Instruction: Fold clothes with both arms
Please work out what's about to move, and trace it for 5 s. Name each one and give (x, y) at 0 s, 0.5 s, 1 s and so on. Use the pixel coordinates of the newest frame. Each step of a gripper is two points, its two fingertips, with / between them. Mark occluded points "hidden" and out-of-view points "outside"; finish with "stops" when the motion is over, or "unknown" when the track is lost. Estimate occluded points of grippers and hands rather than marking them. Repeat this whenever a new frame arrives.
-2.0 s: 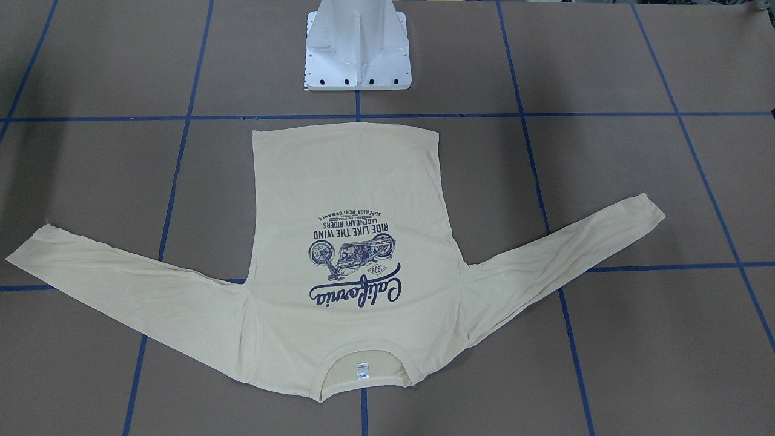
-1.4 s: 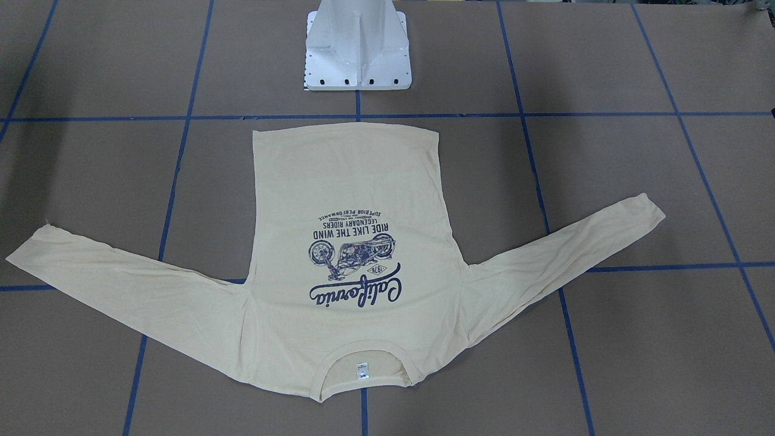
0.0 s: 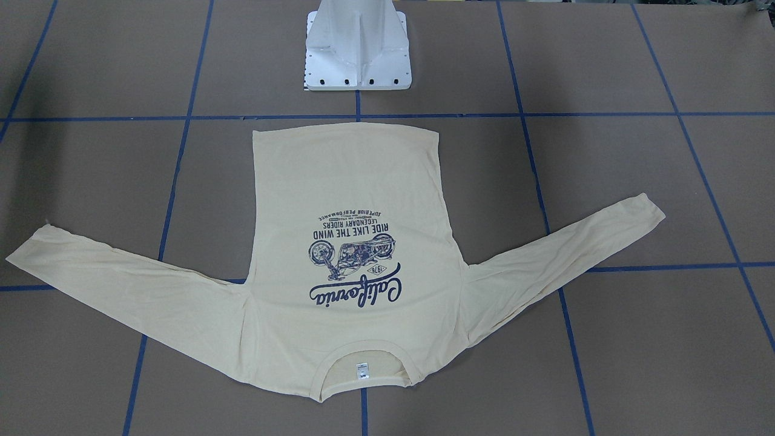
robot's right gripper: outside outside outside outside (19, 246)/outside (33, 247)/outside (37, 248)/(6, 255) (34, 249)/(12, 254) (28, 252)/(28, 253) (66, 262)/(65, 262) (210, 282)/(210, 282)

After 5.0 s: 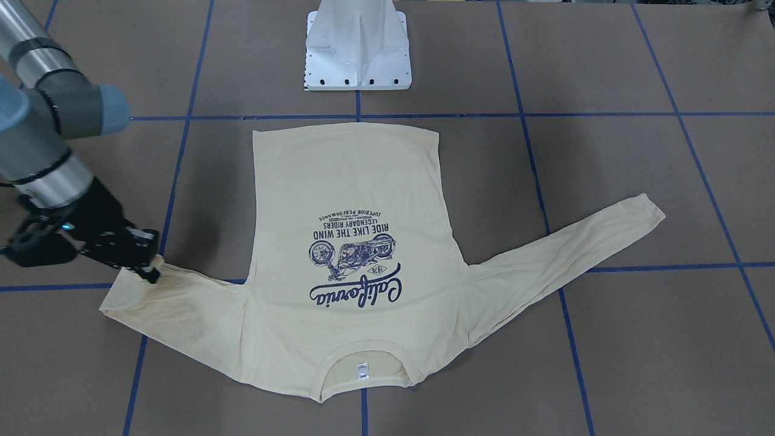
cream long-sleeve printed shirt: (356, 272) (373, 270) (380, 267) stops
robot's left gripper: outside outside outside outside outside outside/(739, 149) (741, 186)/(694, 167) (709, 203)/(668, 191) (677, 206)/(648, 201) (667, 214)/(646, 211) (667, 218)/(646, 215)
robot's right gripper: (212, 282)/(211, 282) (348, 269)/(347, 269) (451, 264)/(449, 264) (509, 258)/(486, 254) (505, 266)/(443, 252) (363, 257)/(306, 247) (182, 236)/(122, 237) (58, 214)/outside (46, 210)/outside stops

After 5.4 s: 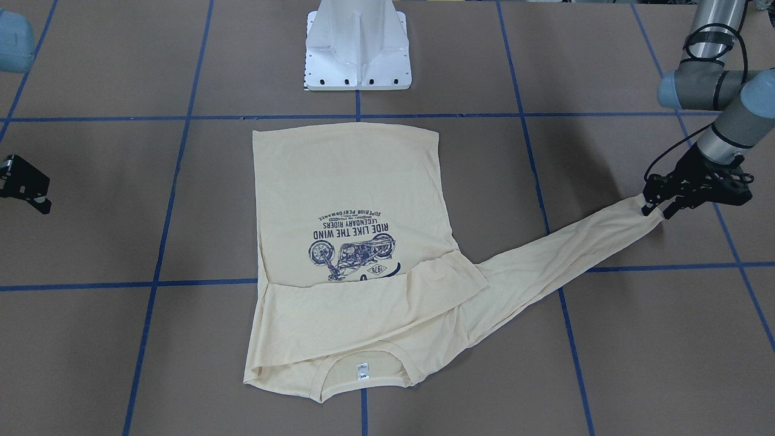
cream long-sleeve printed shirt: (381, 266) (381, 266) (383, 266) (379, 266) (374, 266) (368, 264) (363, 264) (360, 264) stops
robot's left gripper: (665, 218)/(644, 214) (660, 216)/(643, 214) (649, 213)/(648, 213) (628, 209)/(627, 209) (562, 204)/(561, 204) (466, 201)/(464, 201) (380, 223)/(379, 224) (311, 235)/(309, 235) (267, 223)/(264, 223) (269, 210)/(232, 210) (352, 188)/(307, 183)
robot's right gripper: (47, 209)/outside (47, 207)/outside (48, 205)/outside (49, 203)/outside (49, 204)/outside (49, 205)/outside (50, 205)/outside (50, 205)/outside (51, 205)/outside (65, 204)/(4, 210) (131, 194)/(77, 197)

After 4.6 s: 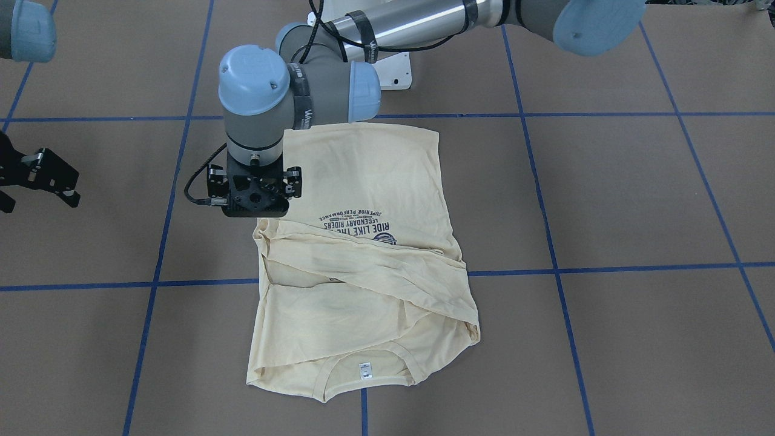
robot's left gripper: (280, 207)/(234, 207) (372, 182)/(328, 175) (442, 154)/(403, 142) (451, 144)/(414, 134) (440, 136)/(412, 131) (439, 138)/(413, 133) (437, 139)/(414, 135) (422, 135)/(421, 134) (417, 131)/(416, 131) stops
robot's right gripper: (74, 202)/(14, 208) (151, 191)/(99, 193) (233, 155)/(188, 155) (267, 132)/(225, 131) (271, 129)/(230, 129) (271, 130)/(230, 129) (272, 130)/(231, 129) (272, 130)/(232, 130) (270, 127)/(234, 126) (260, 133)/(239, 133) (262, 134)/(245, 134)

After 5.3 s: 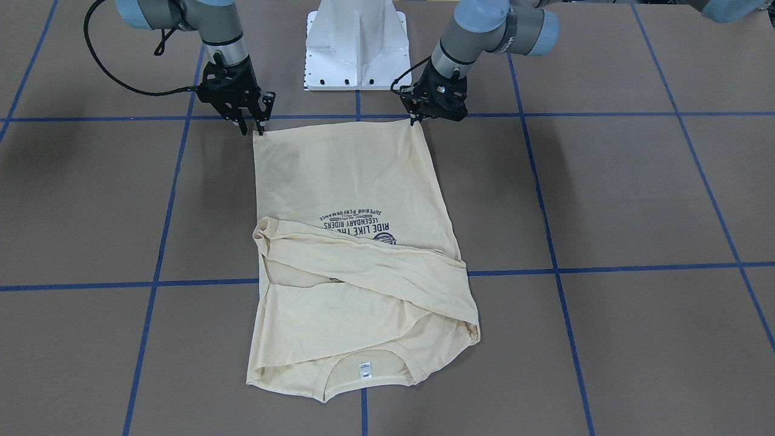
cream long-sleeve printed shirt: (356, 263) (356, 262) (356, 258) (357, 226) (359, 201) stops
robot's left gripper: (413, 126)/(412, 126) (413, 125)/(412, 124) (412, 123)/(411, 123) (408, 100)/(407, 100) (420, 24)/(419, 24) (430, 59)/(429, 59) (452, 125)/(451, 125) (458, 185)/(457, 185) (461, 225)/(460, 225) (477, 214)/(452, 211) (477, 178)/(439, 169)
robot's right gripper: (264, 134)/(249, 134) (264, 136)/(251, 136) (258, 137)/(257, 137) (264, 112)/(264, 112) (272, 15)/(272, 15) (277, 46)/(277, 46) (265, 126)/(265, 126) (265, 187)/(264, 187) (263, 234)/(263, 234) (267, 239)/(243, 235) (274, 235)/(231, 228)

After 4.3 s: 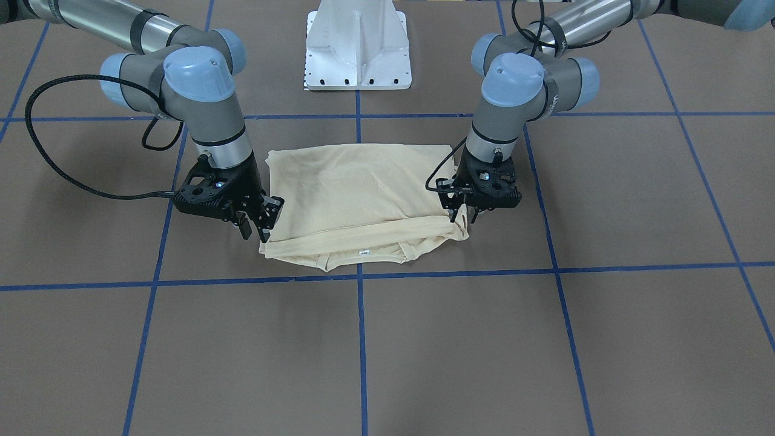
cream long-sleeve printed shirt: (363, 203) (363, 203) (363, 203) (364, 204) (366, 205) (367, 206) (388, 219) (416, 238) (425, 250) (434, 263) (436, 265)
robot's left gripper: (469, 223)/(454, 222) (482, 189)/(443, 182) (469, 165)/(433, 156) (447, 155)/(433, 152) (444, 153)/(434, 150) (449, 157)/(449, 157) (496, 198)/(496, 198) (518, 301)/(517, 301) (527, 327)/(509, 322) (537, 292)/(493, 276) (536, 290)/(491, 273)
robot's right gripper: (264, 240)/(251, 238) (274, 235)/(232, 229) (276, 234)/(232, 227) (278, 233)/(235, 226) (279, 232)/(236, 226) (280, 232)/(237, 225) (284, 230)/(241, 223) (287, 228)/(245, 222) (294, 229)/(251, 223) (349, 243)/(307, 234) (366, 239)/(338, 233)

